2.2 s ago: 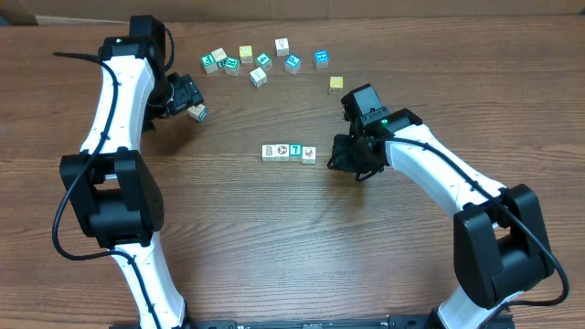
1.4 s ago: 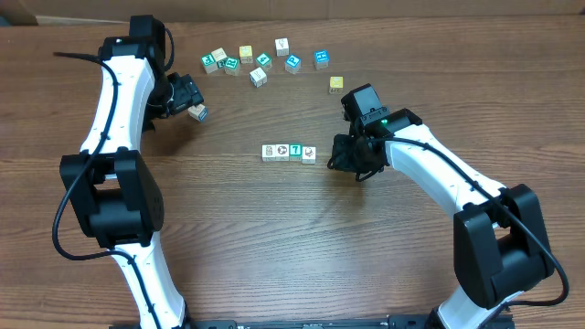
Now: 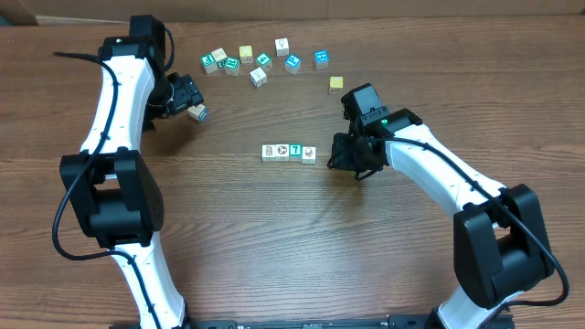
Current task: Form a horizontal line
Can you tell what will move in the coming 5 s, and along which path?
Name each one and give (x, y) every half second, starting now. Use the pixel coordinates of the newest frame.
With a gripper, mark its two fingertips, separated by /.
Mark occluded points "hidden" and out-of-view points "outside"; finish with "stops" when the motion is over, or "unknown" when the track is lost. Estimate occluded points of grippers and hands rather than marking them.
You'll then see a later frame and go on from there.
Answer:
robot's right gripper: (342, 161)/(342, 161) (342, 161)/(342, 161) (341, 161)/(343, 161) (341, 161)/(343, 161) (342, 161)/(342, 161) (341, 159)/(341, 159) (343, 162)/(343, 162) (342, 159)/(342, 159) (342, 157)/(342, 157) (348, 150)/(348, 150) (352, 155)/(352, 155)

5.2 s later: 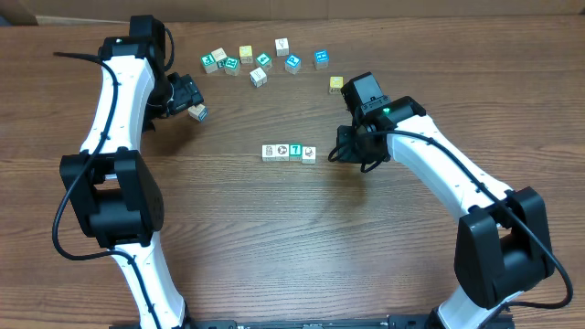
robot's right gripper: (350, 153)/(350, 153) (336, 164)/(336, 164) (320, 174)/(320, 174) (317, 177)/(317, 177) (317, 178)/(317, 178) (317, 178)/(317, 178) (315, 177)/(315, 177) (311, 173)/(311, 173) (311, 170)/(311, 170) (310, 167)/(310, 167) (310, 165)/(310, 165)

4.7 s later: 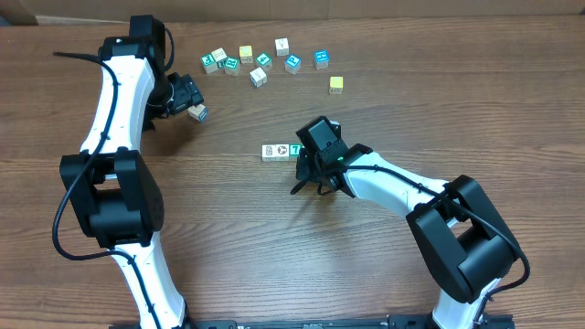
robot's right gripper: (310, 166)/(310, 166) (310, 165)/(310, 165) (310, 164)/(310, 164) (310, 164)/(310, 164) (321, 173)/(321, 173) (316, 167)/(316, 167) (311, 168)/(311, 168) (310, 166)/(310, 166) (309, 165)/(309, 165) (318, 171)/(318, 171) (342, 156)/(342, 156)

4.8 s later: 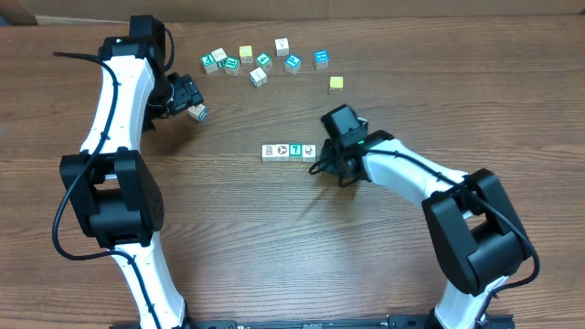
robot's left gripper: (156, 126)/(194, 106) (156, 126)/(194, 106) (156, 126)/(194, 106) (156, 126)/(194, 106) (156, 126)/(194, 106) (156, 126)/(194, 106) (156, 126)/(194, 106) (156, 126)/(194, 106) (156, 126)/(194, 106) (156, 126)/(194, 106) (130, 96)/(173, 71)
robot's right gripper: (335, 162)/(335, 162) (342, 155)/(342, 155) (341, 155)/(342, 155) (347, 137)/(349, 138) (341, 123)/(378, 136) stops

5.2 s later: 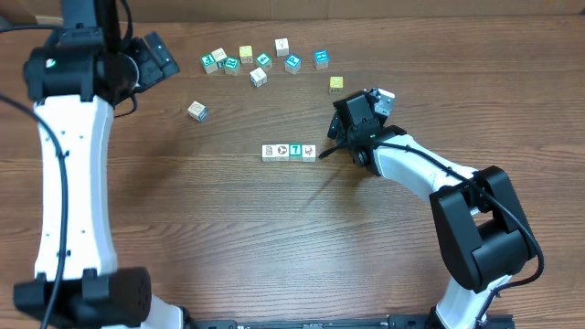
robot's left gripper: (118, 90)/(164, 62) (127, 182)/(174, 154) (126, 203)/(173, 175) (130, 203)/(176, 175) (127, 204)/(174, 176) (106, 106)/(151, 81) (118, 146)/(161, 126) (120, 167)/(163, 153) (122, 177)/(165, 166) (128, 186)/(170, 177) (144, 200)/(183, 186)

